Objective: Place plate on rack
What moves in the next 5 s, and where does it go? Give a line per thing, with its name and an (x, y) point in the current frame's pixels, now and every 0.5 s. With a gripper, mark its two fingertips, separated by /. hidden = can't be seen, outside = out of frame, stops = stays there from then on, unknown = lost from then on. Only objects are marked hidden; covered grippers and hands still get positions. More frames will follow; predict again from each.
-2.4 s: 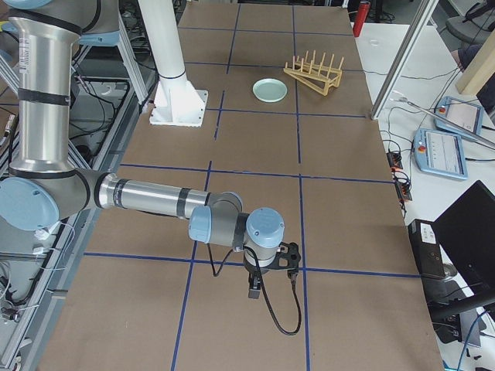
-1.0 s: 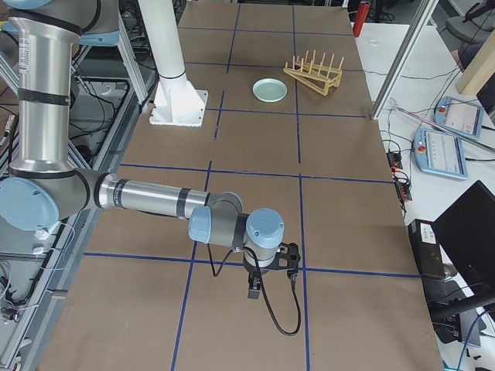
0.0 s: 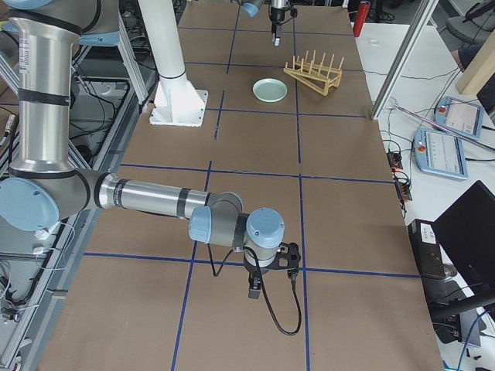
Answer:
pale green plate: (270, 90) (270, 90) (270, 90) (270, 90) (268, 90) (267, 90) (270, 85) (283, 68) (300, 54) (317, 42) (335, 29)
right gripper: (277, 46)/(274, 42) (275, 80)/(272, 76) (275, 94)/(271, 89) (274, 102)/(271, 97) (273, 101)/(270, 97) (271, 101)/(269, 97) (274, 93)/(273, 90) (290, 68)/(289, 65) (307, 47)/(306, 45) (324, 28)/(323, 27) (342, 10)/(340, 9)

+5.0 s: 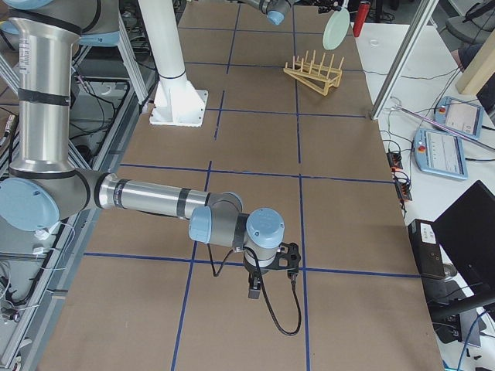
pale green plate: (336, 29) (336, 34) (335, 39) (334, 45) (332, 50) (331, 53) (331, 56) (330, 58) stops
right gripper: (343, 8)/(341, 8) (341, 15)/(340, 14) (340, 22)/(339, 20) (339, 28)/(337, 26) (337, 34)/(336, 32) (336, 37)/(334, 36) (336, 40)/(334, 38) (335, 42)/(333, 41) (325, 35)/(323, 33) (315, 26)/(313, 23) (305, 17)/(303, 14)

